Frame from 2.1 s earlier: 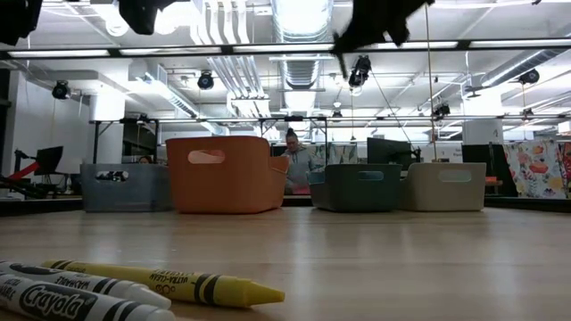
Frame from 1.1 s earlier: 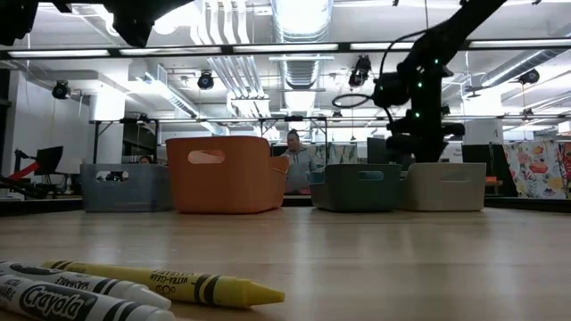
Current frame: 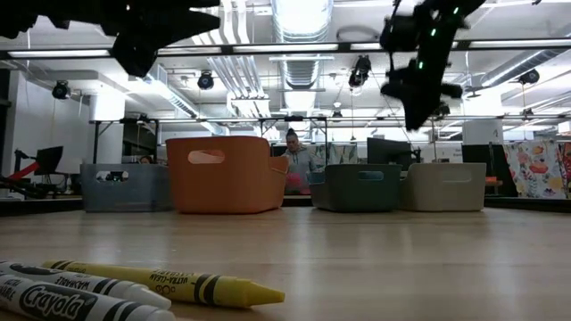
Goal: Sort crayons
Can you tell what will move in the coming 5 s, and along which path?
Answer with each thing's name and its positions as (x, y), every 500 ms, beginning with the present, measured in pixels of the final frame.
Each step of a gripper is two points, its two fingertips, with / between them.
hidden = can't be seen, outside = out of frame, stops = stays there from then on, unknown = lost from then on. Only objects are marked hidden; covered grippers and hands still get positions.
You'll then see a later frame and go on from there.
robot's left gripper: (218, 21)/(218, 3) (221, 31)/(215, 12) (132, 49)/(100, 16) (51, 73)/outside (108, 147)/(47, 131) (136, 129)/(91, 111) (104, 152)/(46, 144) (122, 147)/(77, 140) (130, 142)/(88, 135) (146, 135)/(114, 128) (150, 133)/(120, 126)
robot's right gripper: (410, 130)/(414, 130) (382, 61)/(384, 65) (378, 51)/(376, 57) (364, 115)/(363, 119) (349, 99)/(345, 106) (293, 118)/(289, 127) (190, 108)/(200, 122) (190, 213)/(207, 202) (204, 234)/(221, 217) (210, 255)/(226, 235) (222, 282)/(232, 262)

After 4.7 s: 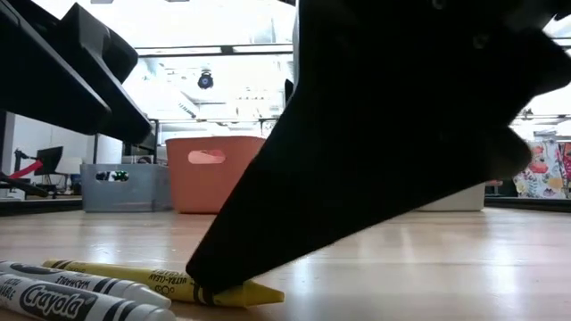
yellow crayon: (164, 283) (167, 277) (171, 270) (182, 261) (284, 130) (342, 102) (403, 136) (426, 160) hidden hidden hidden
robot's left gripper: (149, 133)/(120, 127) (150, 133)/(120, 126) (149, 134)/(120, 126) (172, 71)/(151, 55) outside outside outside outside outside outside (105, 60)/(49, 32)
robot's right gripper: (213, 263)/(228, 243) (222, 280)/(232, 262) (220, 269)/(226, 261) (223, 249)/(223, 249) (305, 127)/(305, 127) (351, 98)/(351, 98) (403, 134)/(403, 134) (428, 159)/(428, 159) (423, 177)/(423, 176) (414, 172)/(419, 171) (394, 122)/(398, 123)

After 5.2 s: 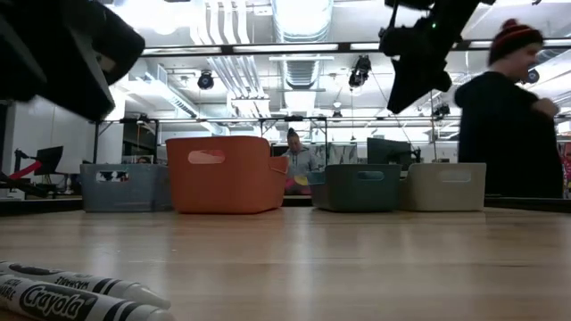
white crayon: (79, 283) (79, 283) (79, 283) (79, 283) (79, 283) (82, 281) (100, 273) (134, 259) (164, 244) (196, 155) (236, 35)
robot's left gripper: (109, 114)/(57, 100) (126, 168)/(67, 168) (142, 205)/(81, 219) (144, 212)/(84, 227) (146, 222)/(85, 240) (146, 234)/(87, 249) (152, 241)/(100, 258) (159, 248)/(132, 262) (155, 253)/(153, 255) (188, 161)/(188, 161) (225, 39)/(225, 39)
robot's right gripper: (391, 110)/(394, 112) (374, 70)/(374, 76) (380, 57)/(377, 66) (373, 85)/(370, 93) (368, 92)/(365, 99) (368, 91)/(365, 99) (368, 91)/(365, 99) (367, 92)/(365, 99) (368, 92)/(365, 99) (368, 92)/(365, 99) (354, 68)/(352, 75)

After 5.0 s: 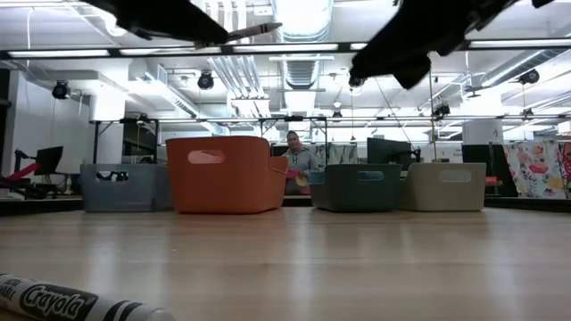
white crayon: (236, 35) (232, 97) (227, 125) hidden hidden hidden hidden hidden hidden hidden hidden
robot's left gripper: (225, 39)/(225, 39) (226, 95)/(226, 95) (221, 128)/(221, 128) (226, 140)/(226, 140) (230, 160)/(230, 160) (232, 150)/(232, 151) (242, 90)/(242, 89) (218, 50)/(215, 46) (169, 51)/(157, 43) (171, 150)/(106, 149) (126, 236)/(22, 264)
robot's right gripper: (354, 68)/(352, 75) (327, 65)/(327, 68) (316, 67)/(318, 68) (320, 77)/(322, 78) (321, 78)/(324, 80) (321, 78)/(324, 80) (319, 77)/(321, 79) (326, 72)/(327, 75) (356, 79)/(356, 83) (400, 63)/(398, 69) (437, 54)/(431, 63)

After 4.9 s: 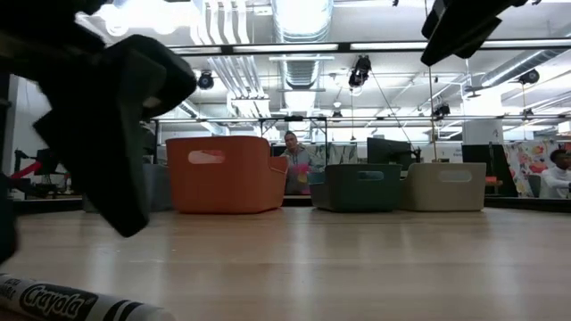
white crayon: (71, 303) (71, 303) (93, 294) (127, 235) (183, 120) (220, 83) (229, 115) hidden hidden hidden hidden
robot's left gripper: (140, 225)/(37, 250) (97, 259)/outside (92, 290)/(30, 317) (86, 255)/(85, 255) (165, 117)/(165, 117) (222, 80)/(222, 80) (227, 115)/(227, 115) (229, 142)/(229, 142) (234, 151)/(234, 152) (243, 124)/(243, 123) (215, 59)/(213, 57)
robot's right gripper: (431, 54)/(426, 62) (444, 74)/(437, 81) (444, 73)/(437, 80) (443, 71)/(435, 78) (443, 70)/(435, 77) (436, 71)/(429, 78) (398, 81)/(395, 84) (350, 90)/(350, 92) (340, 84)/(340, 85) (332, 82)/(331, 83) (322, 91)/(321, 93)

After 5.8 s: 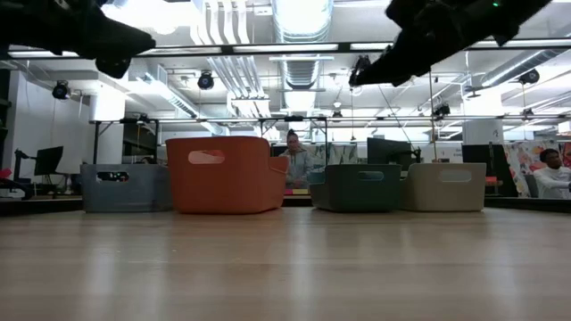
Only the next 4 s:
robot's left gripper: (156, 43)/(153, 40) (146, 57)/(143, 54) (146, 69)/(143, 66) (145, 67)/(142, 64) (150, 73)/(148, 70) (152, 83)/(150, 80) stops
robot's right gripper: (354, 81)/(352, 83) (392, 60)/(390, 63) (428, 44)/(425, 47) (445, 49)/(442, 52) (439, 96)/(436, 97) (433, 107)/(433, 109) stops

